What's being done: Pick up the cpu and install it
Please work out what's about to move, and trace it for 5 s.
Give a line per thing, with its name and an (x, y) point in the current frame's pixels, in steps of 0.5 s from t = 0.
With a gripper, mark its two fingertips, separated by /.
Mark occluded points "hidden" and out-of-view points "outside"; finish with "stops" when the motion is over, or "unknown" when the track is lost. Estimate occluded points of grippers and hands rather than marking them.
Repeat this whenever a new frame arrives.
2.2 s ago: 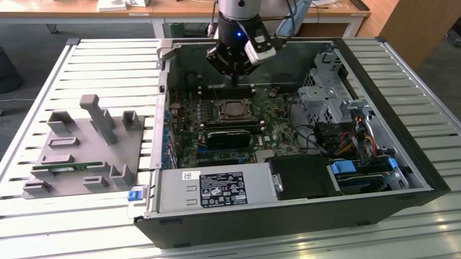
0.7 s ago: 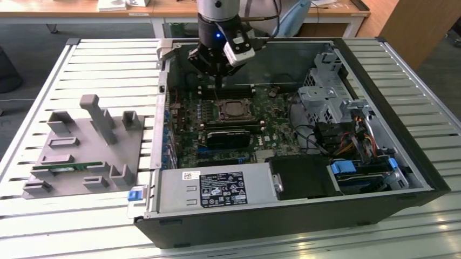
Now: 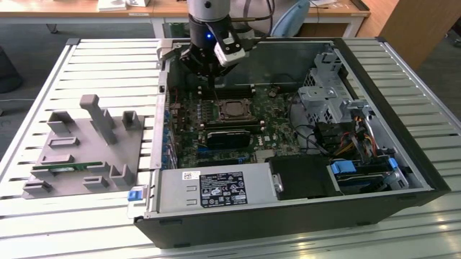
gripper: (212, 91)/(212, 91) (209, 91)/(209, 91) (208, 91)/(207, 91) (207, 89)/(207, 89) (207, 89)/(207, 89) (207, 88)/(207, 88) (210, 88)/(210, 88) (214, 89)/(214, 89) (215, 89)/(215, 89) (219, 89)/(218, 89) (225, 88)/(224, 88)

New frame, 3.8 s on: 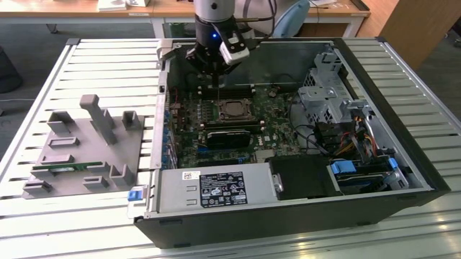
thin metal CPU socket lever: (219, 93) (222, 93) (224, 93) (227, 94) (229, 94) stops
gripper: (215, 89)/(215, 89) (217, 89)/(216, 89) (223, 88)/(223, 88) (225, 88)/(225, 88) (225, 89)/(225, 89) (226, 91)/(226, 91) (228, 91)/(228, 91) (230, 92)/(230, 92) (232, 93)/(232, 93) stops

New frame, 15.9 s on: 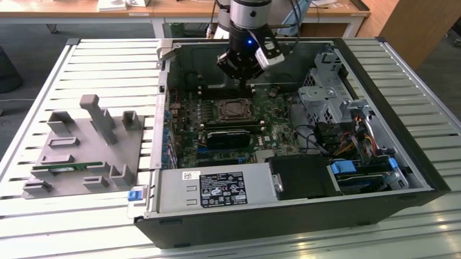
gripper: (241, 92)/(241, 92) (241, 94)/(241, 94) (242, 98)/(242, 98) (243, 101)/(243, 101) (243, 104)/(243, 104) (244, 108)/(244, 108) (244, 110)/(244, 110) (242, 110)/(241, 110) (242, 114)/(241, 114) (237, 117)/(237, 117) (235, 117)/(234, 117)

